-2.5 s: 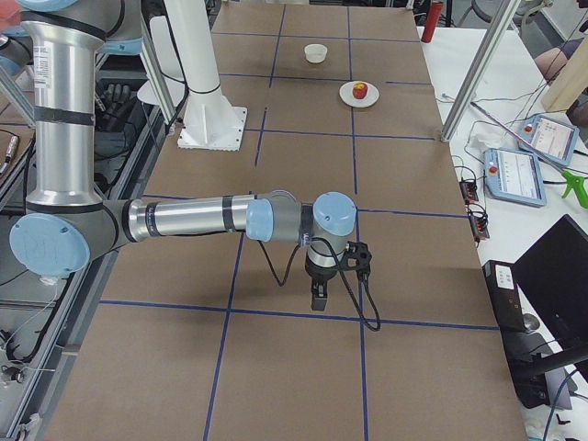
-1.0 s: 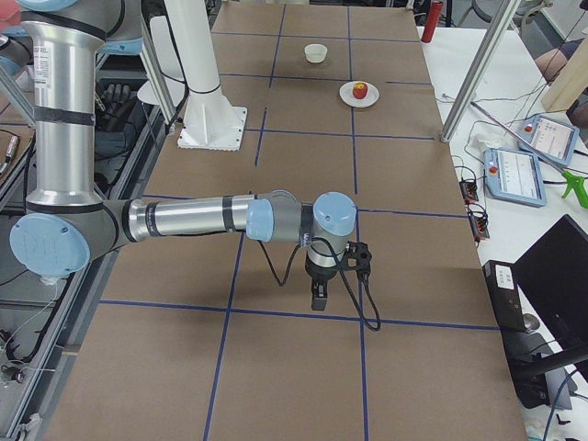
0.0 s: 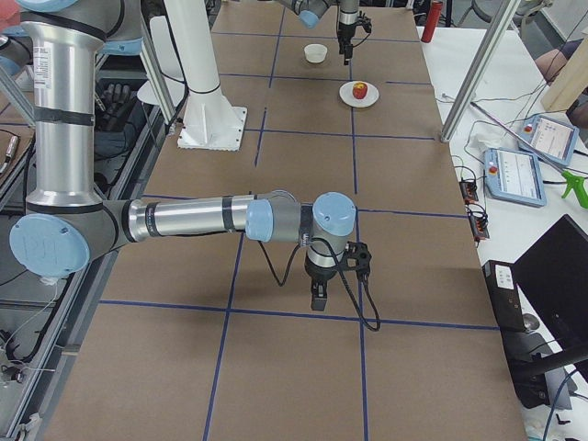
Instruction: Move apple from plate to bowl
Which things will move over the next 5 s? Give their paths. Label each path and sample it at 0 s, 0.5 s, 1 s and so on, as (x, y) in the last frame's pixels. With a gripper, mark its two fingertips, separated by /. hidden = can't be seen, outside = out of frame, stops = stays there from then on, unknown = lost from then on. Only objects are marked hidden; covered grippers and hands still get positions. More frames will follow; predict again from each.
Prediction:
red-yellow apple: (360, 90) (360, 90) (360, 90) (360, 90) (360, 90) (360, 88) (361, 87) (352, 76) (332, 55) (315, 39) (316, 42)
robot's left gripper: (337, 65)/(341, 75) (346, 76)/(351, 87) (352, 80)/(357, 91) (354, 83)/(359, 94) (355, 86)/(359, 97) (353, 90)/(358, 101) (354, 92)/(357, 100) (345, 67)/(348, 75) (324, 48)/(325, 55) (309, 42)/(310, 48) (313, 49)/(314, 55)

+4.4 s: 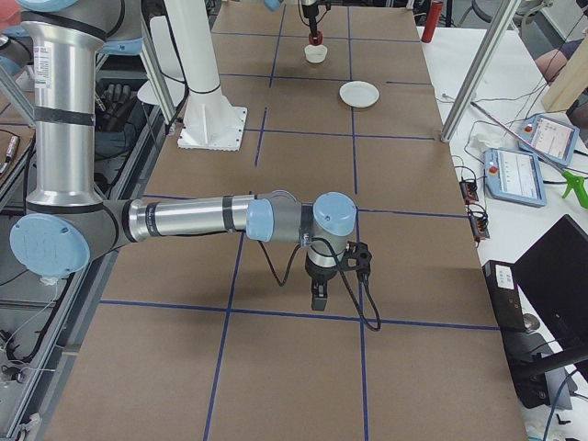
red-yellow apple: (315, 38) (316, 42) (316, 46) (317, 50) stops
robot's left gripper: (310, 42)/(311, 48) (313, 48)/(314, 54) (313, 49)/(314, 56) (312, 51)/(314, 58) (312, 50)/(313, 58) (312, 46)/(313, 54) (319, 17)/(318, 26) outside outside outside outside

